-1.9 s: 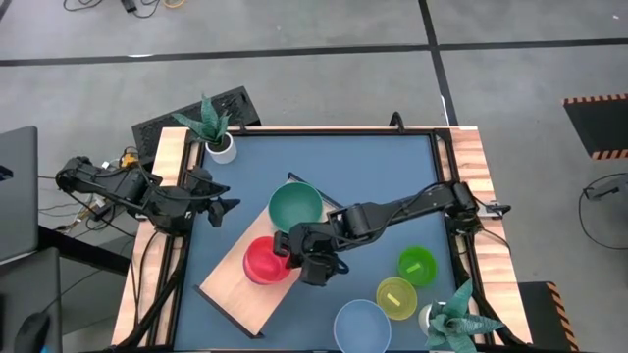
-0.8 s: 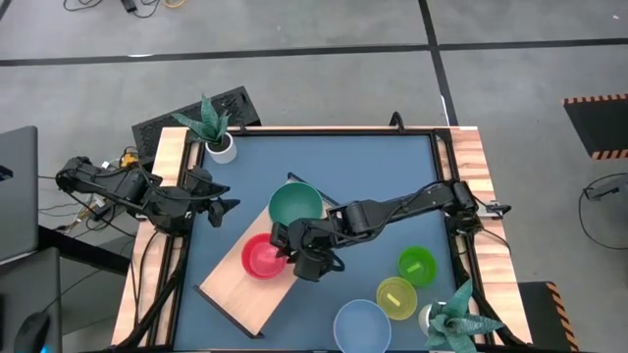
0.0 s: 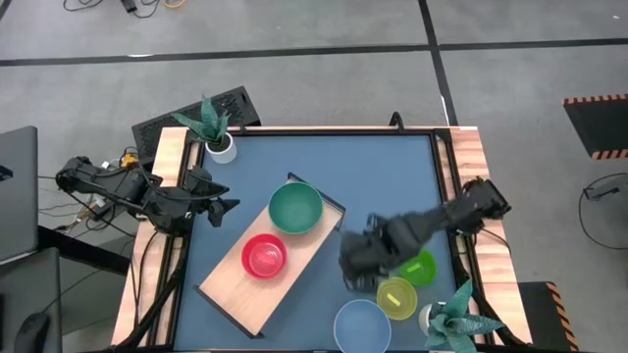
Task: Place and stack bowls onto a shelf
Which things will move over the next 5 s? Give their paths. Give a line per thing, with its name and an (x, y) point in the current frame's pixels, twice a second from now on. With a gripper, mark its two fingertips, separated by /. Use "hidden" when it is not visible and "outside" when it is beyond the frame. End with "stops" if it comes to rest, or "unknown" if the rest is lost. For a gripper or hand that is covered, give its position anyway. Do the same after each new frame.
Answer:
blue bowl: (362, 328) (362, 328) (362, 328) (361, 326) (357, 318) (347, 294) (347, 271) (323, 211) (307, 191) (302, 199) (302, 203)
large coral red bowl: hidden hidden hidden hidden hidden (346, 293) (346, 275) stops
robot's right gripper: (361, 265)/(364, 251) (356, 304)/(360, 291) (357, 303)/(360, 291) (362, 304)/(363, 297) (358, 284)/(358, 283) (351, 265)/(352, 263) (357, 258)/(357, 256) (337, 197)/(337, 196) (318, 172)/(319, 172) (314, 182)/(315, 181) (315, 184)/(317, 182)

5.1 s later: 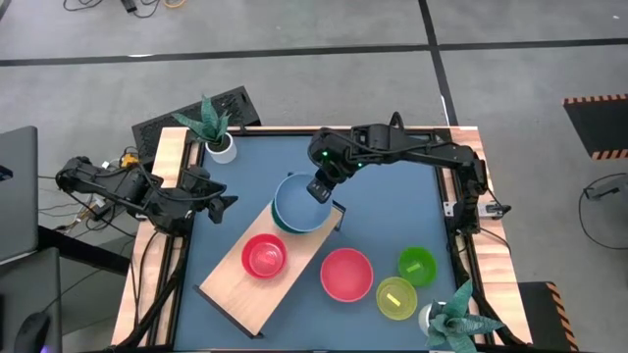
robot's right gripper: (315, 184)/(317, 182) (313, 183)/(314, 181) (308, 185)/(313, 176) (298, 173)/(300, 170) (290, 176)/(290, 176) (302, 178)/(303, 177) (367, 244)/(372, 236) (400, 282)/(403, 268) (392, 286)/(392, 272) (390, 280)/(390, 277) (394, 293)/(394, 292)

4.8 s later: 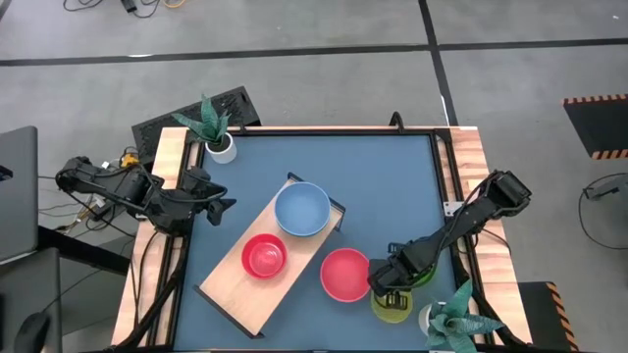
translucent yellow bowl: (391, 301) (377, 300) (323, 252) (272, 247) (266, 255) (269, 255) (266, 256) stops
robot's right gripper: (391, 284)/(391, 283) (394, 304)/(394, 303) (318, 225)/(318, 225) (270, 228)/(270, 228) (268, 238)/(268, 237) (270, 234)/(271, 234) (271, 237)/(271, 233) (275, 237)/(277, 229) (354, 223)/(360, 217) (409, 236)/(415, 231) (415, 257)/(423, 249)

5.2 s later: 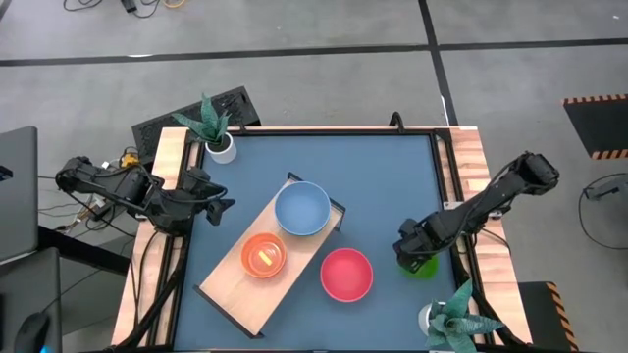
translucent green bowl: (418, 259) (418, 259) (414, 258) (405, 251) (380, 240) (328, 238) (276, 235) (264, 249) (266, 254) (270, 249) (265, 252)
robot's right gripper: (418, 256)/(425, 248) (415, 248)/(422, 240) (418, 248)/(425, 241) (417, 248)/(417, 248) (396, 211)/(397, 211) (328, 172)/(328, 171) (277, 213)/(277, 212) (269, 232)/(270, 232) (271, 235)/(271, 235) (275, 232)/(276, 231) (274, 232)/(274, 229)

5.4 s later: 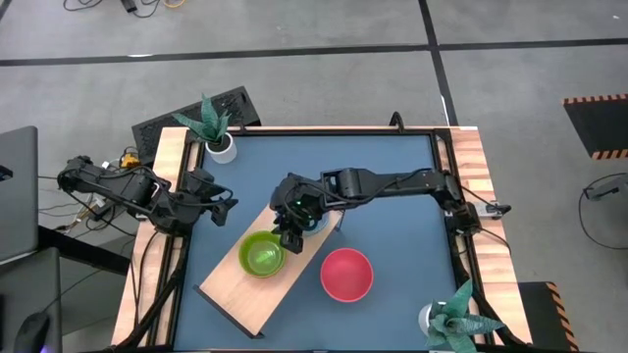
blue bowl: (302, 209) (307, 209) (306, 225) (300, 210) stops
large coral red bowl: (346, 275) (346, 275) (346, 275) (346, 275) (346, 275) (348, 275) (352, 269) (346, 241) (328, 202) (320, 204) (312, 206)
robot's right gripper: (273, 233)/(275, 224) (328, 225)/(333, 217) (349, 241)/(357, 232) (363, 231)/(372, 223) (362, 258)/(371, 252) (364, 265)/(369, 262) (369, 257)/(369, 256) (368, 240)/(369, 239) (342, 184)/(342, 183) (322, 183)/(323, 183) (322, 188)/(324, 187)

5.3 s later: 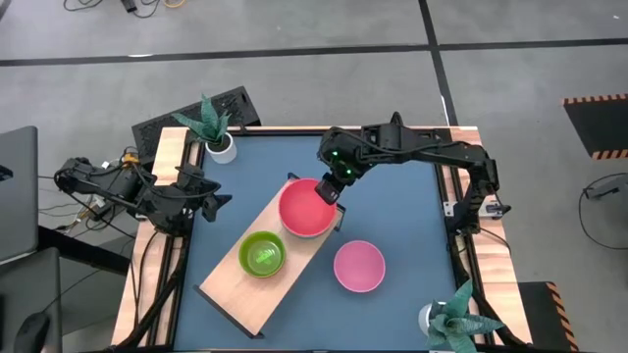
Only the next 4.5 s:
pink bowl: (359, 266) (359, 266) (359, 266) (359, 266) (359, 266) (359, 266) (359, 266) (361, 267) (364, 243) (365, 210)
robot's right gripper: (321, 189)/(324, 186) (314, 169)/(322, 162) (292, 167)/(300, 157) (291, 172)/(299, 163) (362, 186)/(371, 179) (377, 238)/(385, 231) (373, 254)/(381, 246) (379, 250)/(380, 248) (381, 252)/(382, 251) (378, 187)/(379, 186)

